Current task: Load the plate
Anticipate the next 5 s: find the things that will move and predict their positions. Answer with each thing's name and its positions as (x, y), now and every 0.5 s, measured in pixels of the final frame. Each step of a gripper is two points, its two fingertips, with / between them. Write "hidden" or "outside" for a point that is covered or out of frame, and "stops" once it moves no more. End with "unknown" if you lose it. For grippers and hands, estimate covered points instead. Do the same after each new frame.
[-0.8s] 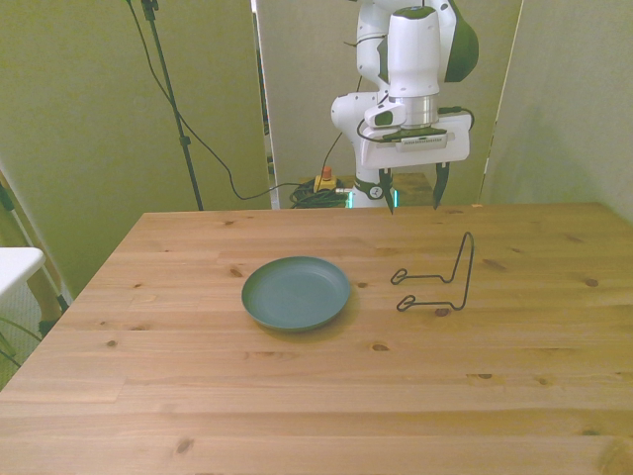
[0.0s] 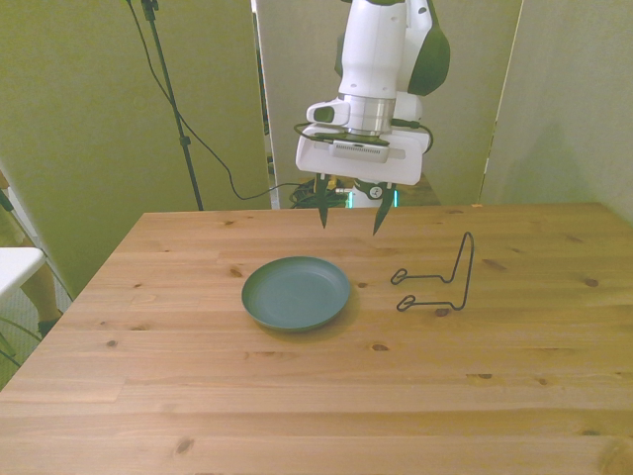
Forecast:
teal round plate: (296, 294) (296, 294) (296, 294) (296, 294) (296, 294) (296, 294) (294, 293) (305, 284) (346, 261) (395, 235) (433, 215)
robot gripper: (324, 229)/(374, 235) (323, 250)/(370, 259) (321, 270)/(367, 284) (319, 284)/(363, 300) (319, 286)/(360, 301) (327, 291)/(354, 301) (336, 296)/(347, 299) (351, 283)/(355, 285) (391, 249)/(395, 250) (436, 211)/(441, 211) (474, 182)/(478, 179)

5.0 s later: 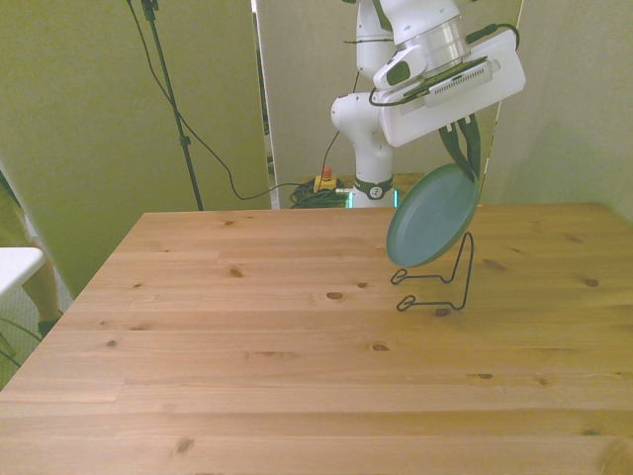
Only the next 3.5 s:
teal round plate: (433, 215) (440, 207) (443, 218) (446, 233) (449, 248) (449, 254) stops
robot gripper: (474, 182)/(478, 179) (474, 166)/(480, 164) (473, 174)/(479, 172) (472, 189)/(478, 186) (474, 205)/(479, 202) (475, 212)/(481, 209) (478, 214)/(484, 211) (477, 219)/(492, 207)

